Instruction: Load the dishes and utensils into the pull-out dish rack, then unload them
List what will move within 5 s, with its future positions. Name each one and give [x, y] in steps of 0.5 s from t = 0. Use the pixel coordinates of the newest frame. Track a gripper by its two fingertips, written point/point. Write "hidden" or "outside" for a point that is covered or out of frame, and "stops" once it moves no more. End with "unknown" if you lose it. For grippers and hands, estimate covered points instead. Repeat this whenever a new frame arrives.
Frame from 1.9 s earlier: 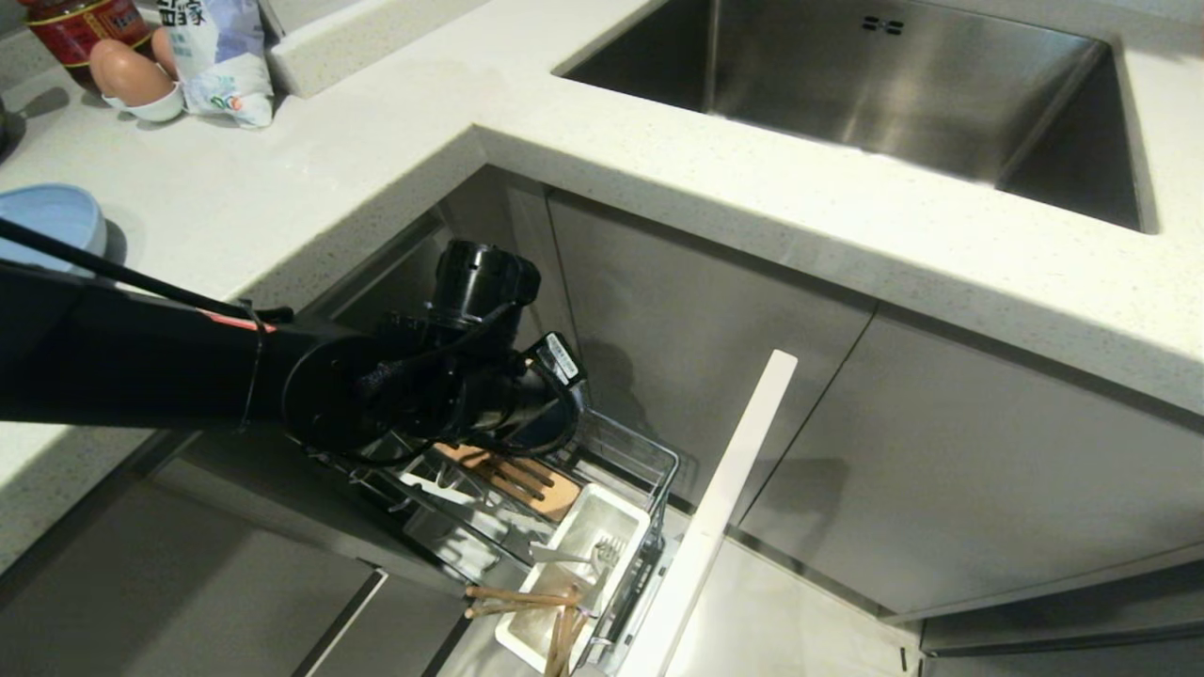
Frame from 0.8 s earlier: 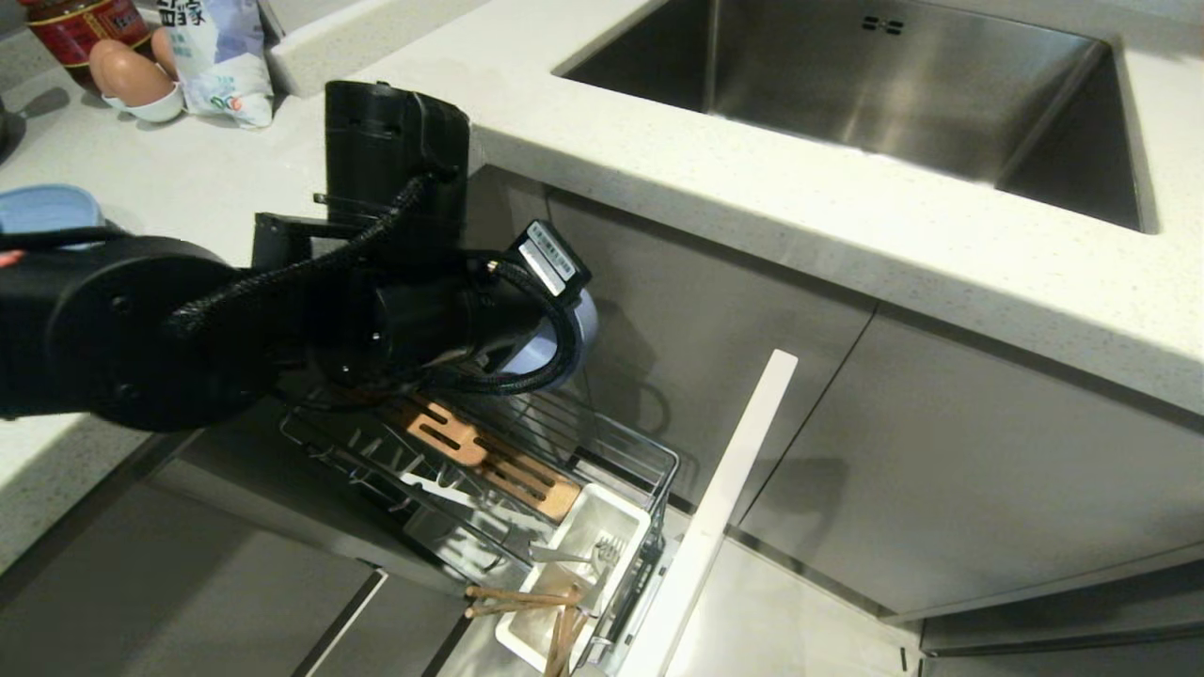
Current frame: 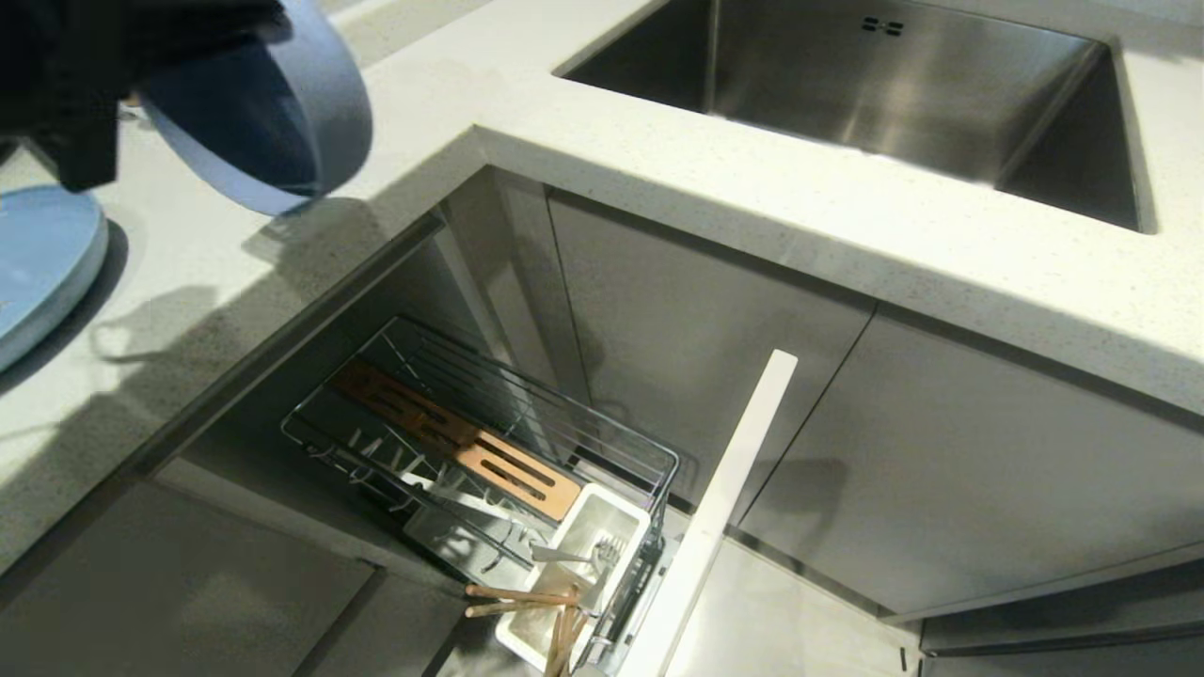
blue bowl: [254, 102] [19, 91] hidden hidden hidden hidden hidden hidden hidden hidden hidden
robot's left gripper: [268, 8]/[269, 5] outside outside outside outside outside outside outside outside [378, 223]/[380, 222] [472, 476]/[474, 476]

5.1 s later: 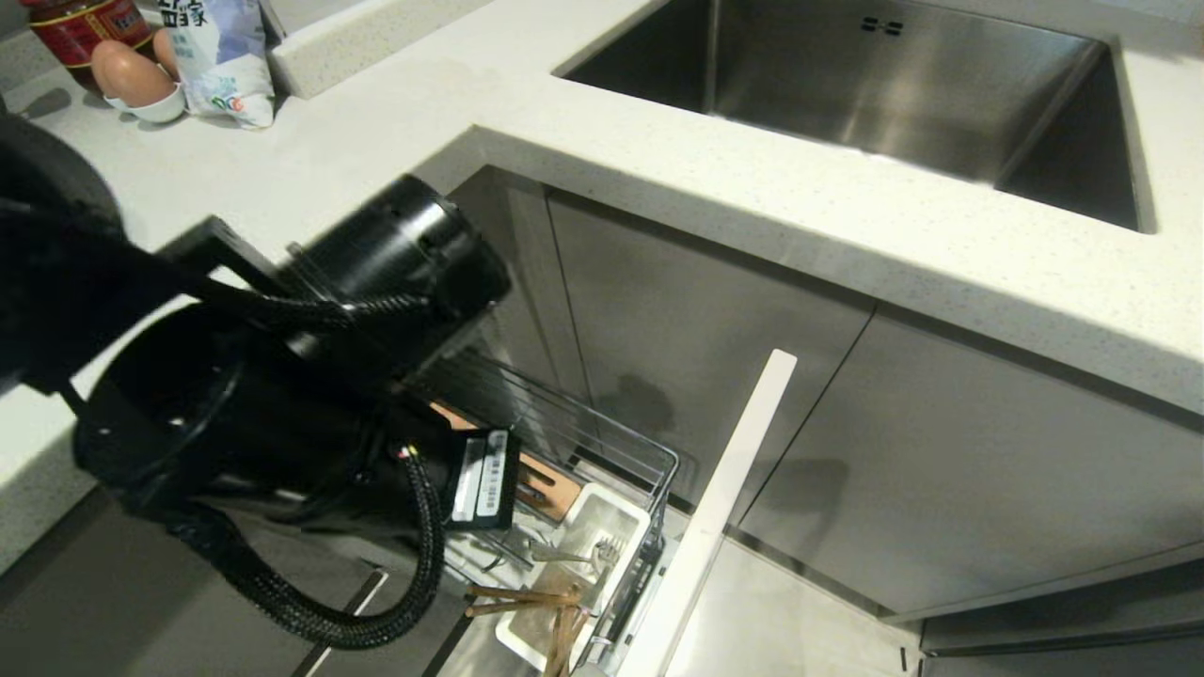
wooden chopstick: [523, 596] [523, 596] [523, 596] [523, 596] [523, 599] [524, 618] [505, 607] [441, 579] [339, 483] [207, 209] hidden
robot's left gripper: [473, 507]/[483, 507] [429, 586]/[514, 596] [417, 618]/[519, 644] [429, 620]/[536, 641] [448, 624]/[516, 638] [500, 634]/[510, 636] [474, 643]/[483, 645] [389, 648]/[400, 652] [266, 614]/[275, 619] outside outside

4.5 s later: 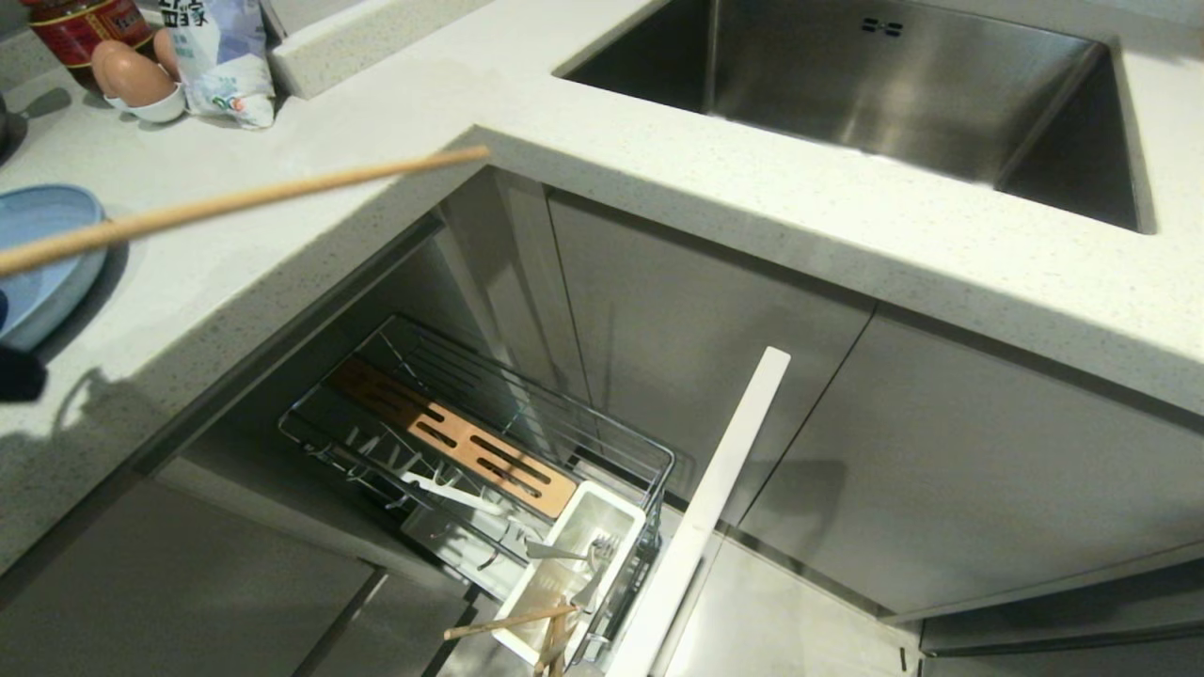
robot's left gripper: [18, 390]/[13, 389] outside outside outside outside outside outside outside outside outside outside

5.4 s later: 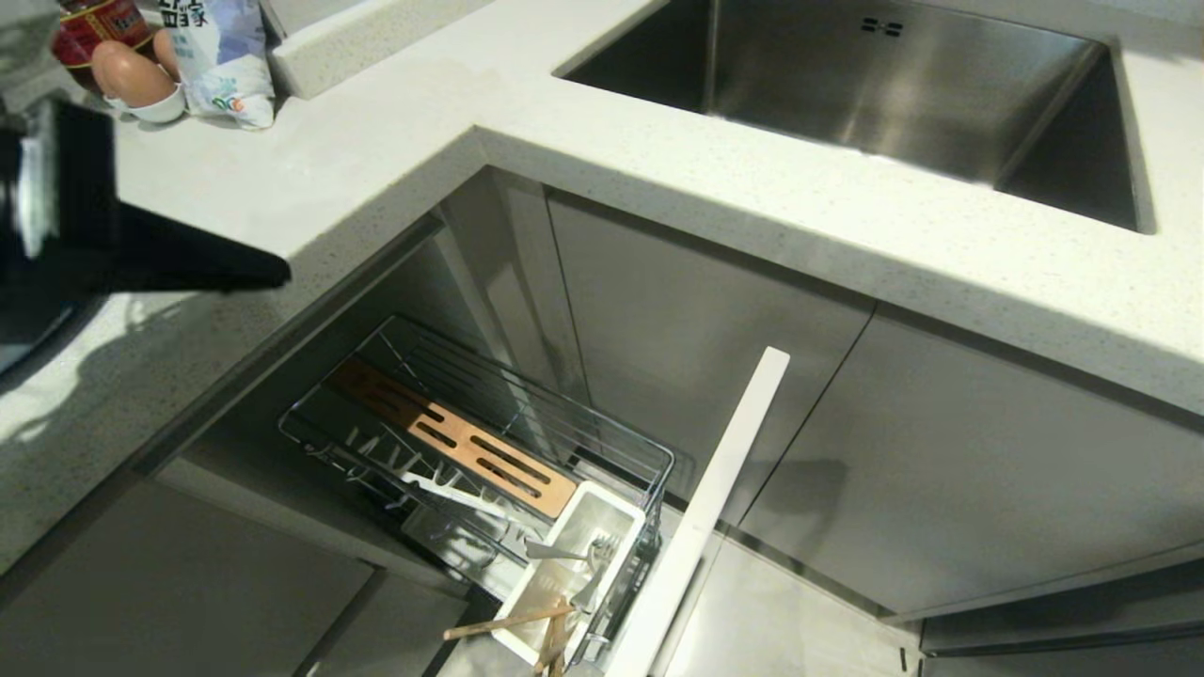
wooden chopstick: [510, 621] [510, 621] [510, 621] [510, 621] [510, 621] [510, 621] [510, 618] [498, 609] [438, 599] [399, 592] hidden
robot's left gripper: [277, 276]/[279, 275] [335, 474]/[337, 474] [407, 575]/[409, 575] [388, 641]/[447, 658] [382, 645]/[479, 673] [398, 646]/[504, 669] [434, 651]/[491, 663] [470, 644]/[477, 645] [416, 662]/[424, 664] [294, 636]/[303, 639] [84, 319]/[85, 313]

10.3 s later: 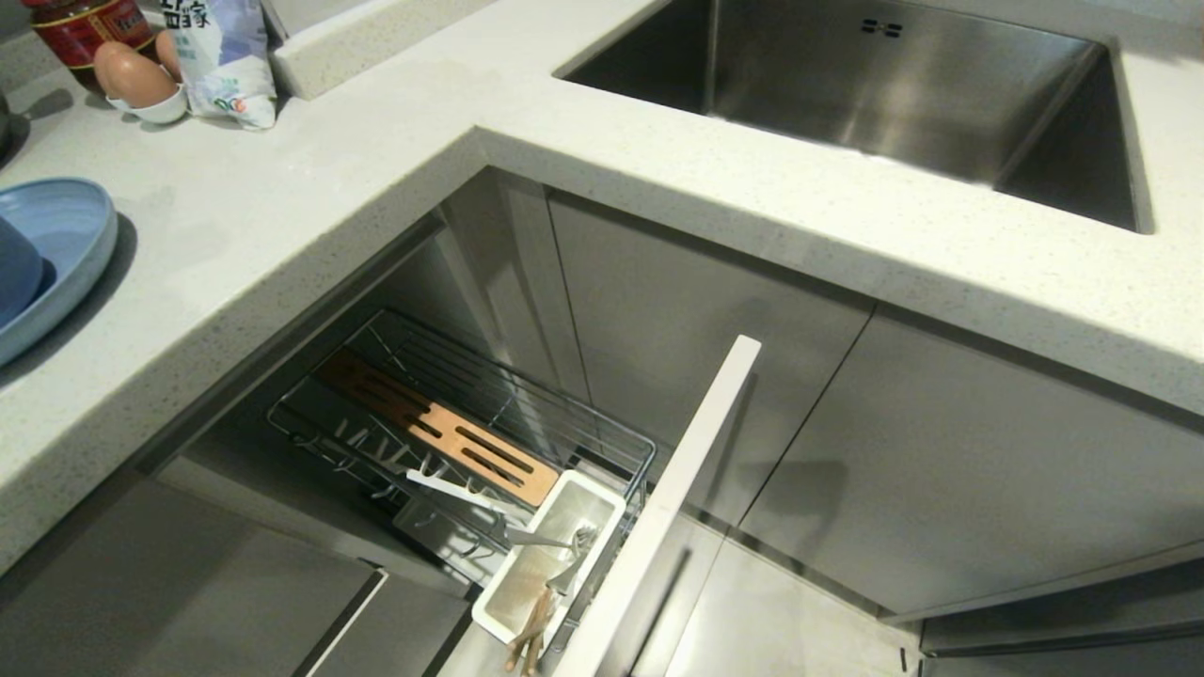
metal fork: [549, 540] [549, 540] [549, 540] [549, 540] [549, 540] [549, 540] [549, 540] [548, 539] [547, 538] [541, 532] [527, 510]
robot's left gripper: outside outside [397, 326]/[399, 324] [451, 516]/[453, 515] [486, 566]/[500, 559] [447, 573]/[520, 536] [474, 559]/[560, 515] [473, 553]/[553, 514] [520, 536]/[521, 535] [517, 521]/[518, 520] [461, 491]/[463, 490]

